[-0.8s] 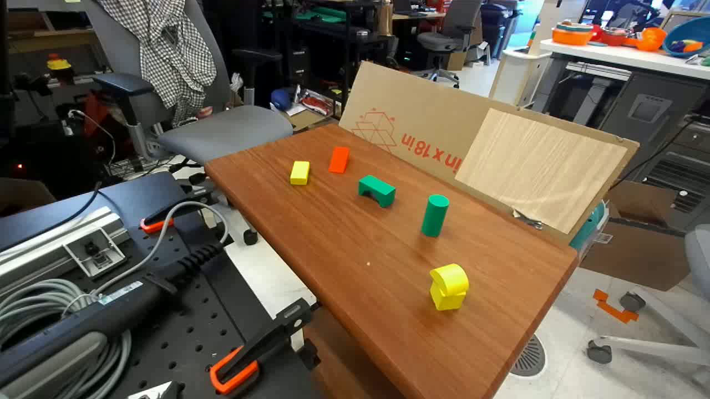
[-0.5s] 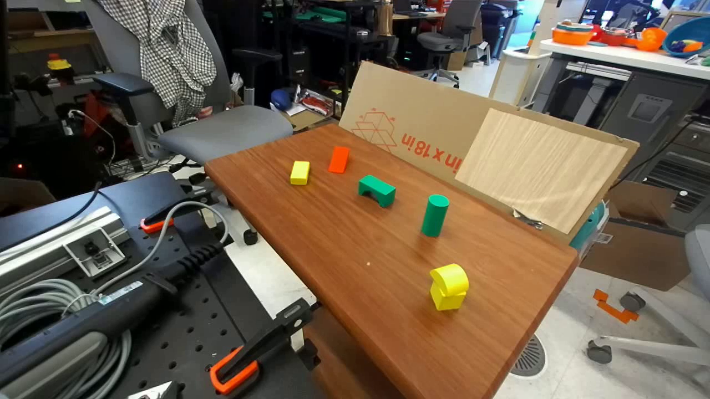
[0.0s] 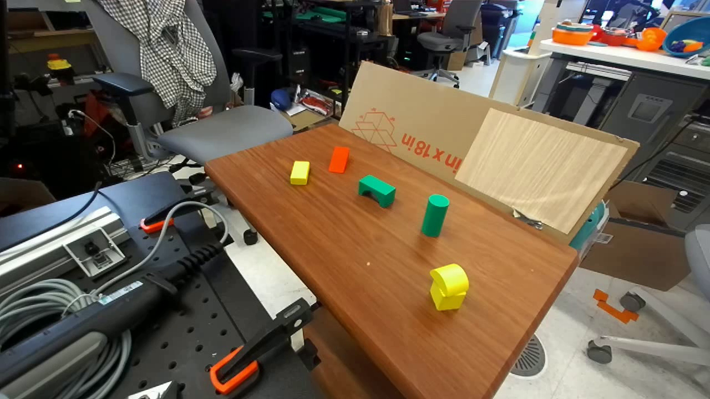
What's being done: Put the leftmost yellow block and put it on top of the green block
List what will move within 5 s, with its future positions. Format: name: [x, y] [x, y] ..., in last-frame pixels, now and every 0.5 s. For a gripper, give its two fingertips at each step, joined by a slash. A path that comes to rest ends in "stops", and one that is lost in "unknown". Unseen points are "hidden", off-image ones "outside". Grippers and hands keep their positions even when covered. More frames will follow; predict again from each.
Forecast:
yellow rectangular block: [300, 173] [300, 173] [300, 173] [300, 173] [300, 173] [300, 173] [300, 173] [300, 173] [300, 172] [306, 165] [328, 160]
gripper: outside outside outside [283, 49]/[253, 22] [324, 136]/[284, 119] [343, 149]/[302, 139] [323, 166]/[280, 158] [318, 176]/[275, 173] [311, 175]/[293, 174] [312, 169]/[296, 169] [336, 157]/[319, 158]

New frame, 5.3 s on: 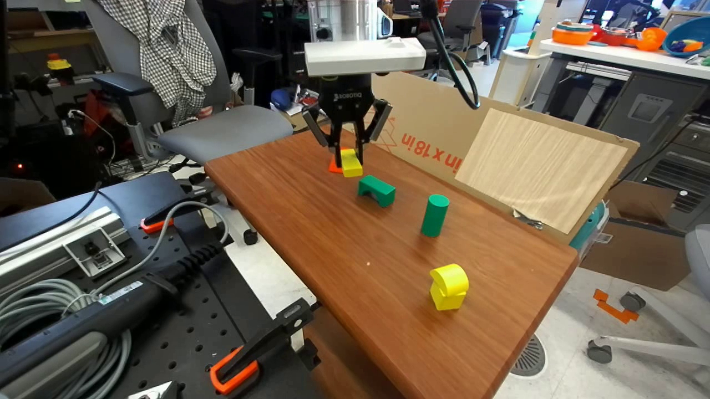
yellow rectangular block: [351, 163] [363, 169] [376, 175] [381, 176] [375, 172] [379, 169] [382, 167] [381, 173] [380, 179] stops
gripper: [358, 164]/[340, 166] [381, 179]/[365, 185] [388, 182]/[376, 190] [386, 173]/[376, 181] [373, 174]/[361, 181] [387, 165]/[375, 172] [385, 167]/[373, 174] [387, 171]/[374, 177] [382, 179]/[369, 185] [388, 176]/[362, 186] [390, 157]/[343, 165]

